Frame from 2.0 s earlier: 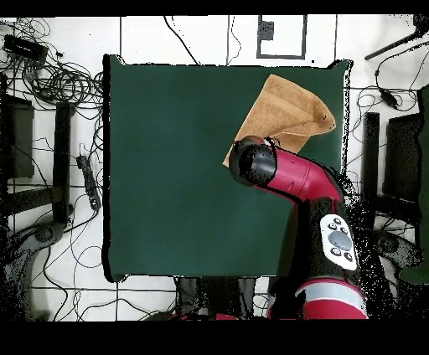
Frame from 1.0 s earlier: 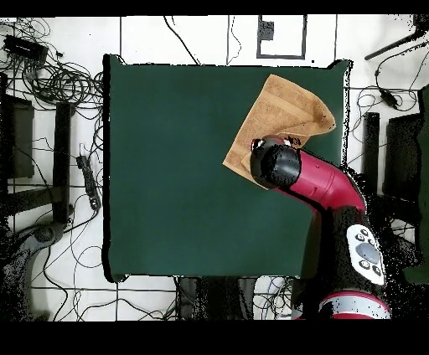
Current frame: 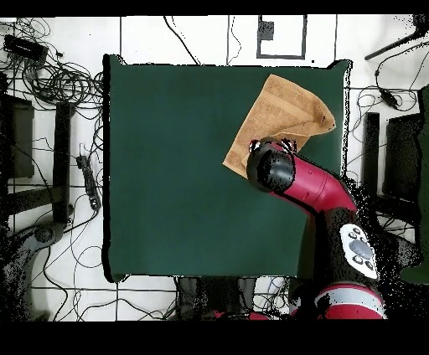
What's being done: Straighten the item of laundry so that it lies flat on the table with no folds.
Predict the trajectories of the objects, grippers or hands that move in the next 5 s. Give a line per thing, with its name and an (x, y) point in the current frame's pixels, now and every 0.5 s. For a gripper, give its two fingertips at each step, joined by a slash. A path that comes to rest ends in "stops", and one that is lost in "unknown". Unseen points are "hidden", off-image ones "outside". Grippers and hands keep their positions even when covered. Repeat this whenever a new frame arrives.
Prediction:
gripper: (267, 142)/(281, 142) (259, 147)/(273, 147) (253, 151)/(266, 151) (252, 153)/(265, 153) (252, 153)/(265, 153) (245, 154)/(258, 154) (238, 156)/(251, 154) (243, 157)/(256, 155) (246, 160)/(258, 158) (245, 160)/(258, 158) (243, 163)/(256, 160)

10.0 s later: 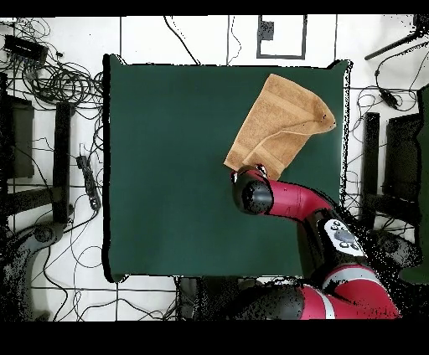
gripper: (242, 171)/(254, 168) (242, 171)/(254, 168) (244, 169)/(252, 167) (250, 167)/(250, 167) stops

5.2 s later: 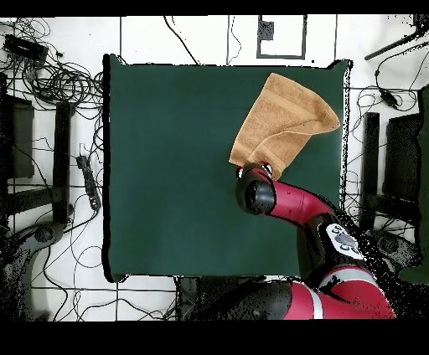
gripper: (247, 166)/(260, 165) (248, 166)/(260, 165) (248, 167)/(260, 165) (247, 167)/(260, 166) (249, 168)/(261, 167) (253, 170)/(266, 169) (253, 174)/(265, 172) (252, 176)/(265, 174) (253, 176)/(265, 175) (257, 178)/(270, 177) (263, 181)/(276, 180)

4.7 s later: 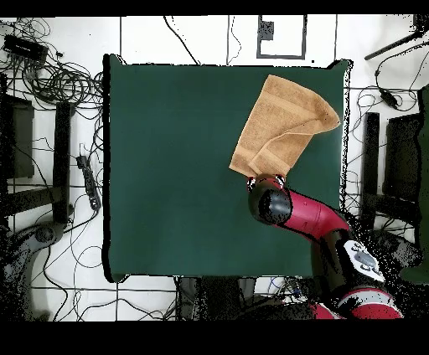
gripper: (259, 178)/(271, 177) (268, 185)/(280, 184) (277, 196)/(289, 194) (273, 194)/(285, 191) (270, 188)/(283, 185) (270, 186)/(282, 183) (268, 186)/(281, 183) (273, 181)/(273, 181) (275, 180)/(275, 180) (278, 177)/(278, 177) (281, 179)/(281, 179)

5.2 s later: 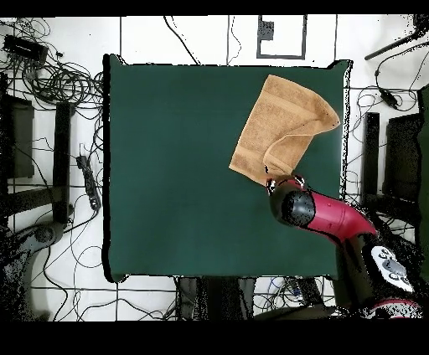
gripper: (283, 179)/(283, 179) (283, 182)/(283, 182) (283, 185)/(283, 185) (290, 193)/(290, 193) (291, 196)/(291, 196) (291, 197)/(291, 197) (293, 198)/(293, 198) (290, 198)/(290, 198) stops

